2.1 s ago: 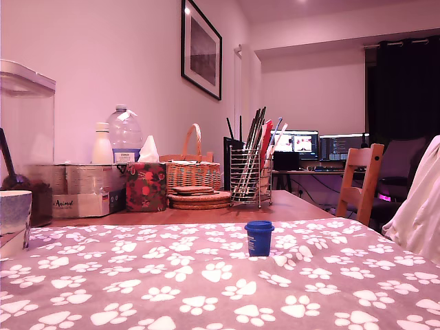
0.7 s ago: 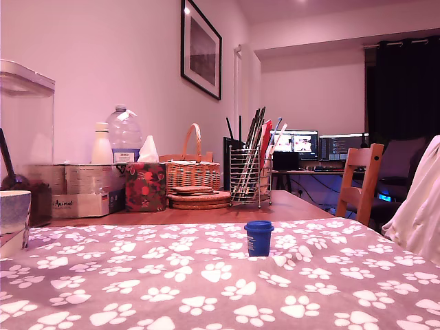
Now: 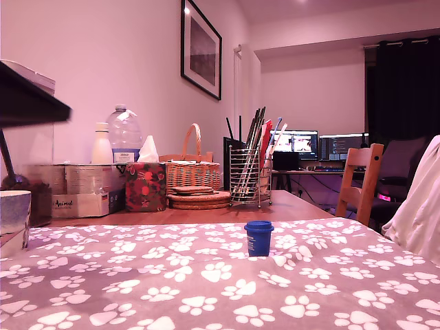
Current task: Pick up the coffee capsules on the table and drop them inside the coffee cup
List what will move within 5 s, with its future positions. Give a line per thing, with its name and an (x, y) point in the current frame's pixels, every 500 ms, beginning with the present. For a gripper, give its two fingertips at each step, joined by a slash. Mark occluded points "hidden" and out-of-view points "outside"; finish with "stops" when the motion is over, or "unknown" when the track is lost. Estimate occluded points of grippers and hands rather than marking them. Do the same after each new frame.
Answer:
black robot gripper: (70, 115)/(69, 111) (95, 162)/(93, 158) (114, 171)/(113, 166) (131, 171)/(130, 167) (146, 189)/(146, 186) (163, 207)/(162, 203) (187, 223)/(186, 219) (213, 226)/(212, 222) (234, 229)/(228, 224) (253, 239)/(238, 229) (271, 248)/(249, 235)

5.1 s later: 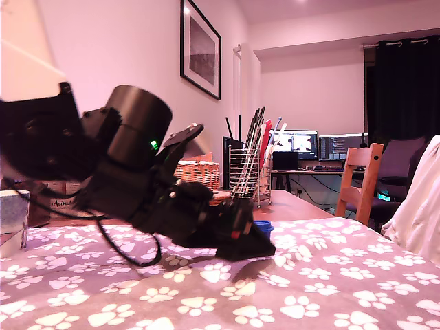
blue coffee capsule: (259, 238) (259, 238) (260, 238) (258, 237) (253, 234) (251, 231) (250, 201) (245, 169) (228, 161) (203, 152) (174, 143)
black robot gripper: (275, 250)/(251, 237) (282, 256)/(250, 238) (276, 254)/(255, 241) (269, 253)/(256, 242) (262, 240)/(251, 231) (259, 228)/(249, 222) (258, 196)/(248, 192) (253, 164)/(243, 161) (235, 156)/(225, 154) (210, 146)/(200, 145) (181, 138)/(172, 137)

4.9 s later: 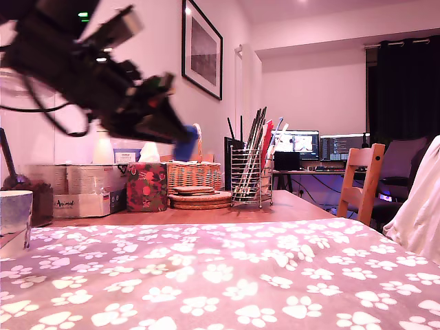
blue coffee capsule: (185, 143) (137, 144) (85, 144) (33, 145) (1, 141) (0, 140) hidden hidden (2, 178) (3, 187) (4, 186)
black robot gripper: (192, 138)/(182, 137) (144, 138)/(134, 137) (90, 139)/(81, 138) (42, 140)/(34, 139) outside outside outside outside (3, 179)/(0, 177) (5, 179)/(0, 176) (7, 179)/(1, 176)

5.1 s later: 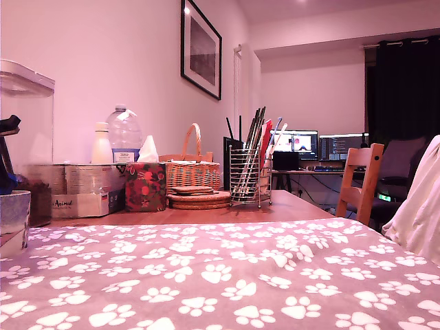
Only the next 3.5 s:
black robot gripper: (8, 179)/(1, 175) (1, 185)/(13, 180) (0, 168)/(7, 164) outside outside outside outside outside

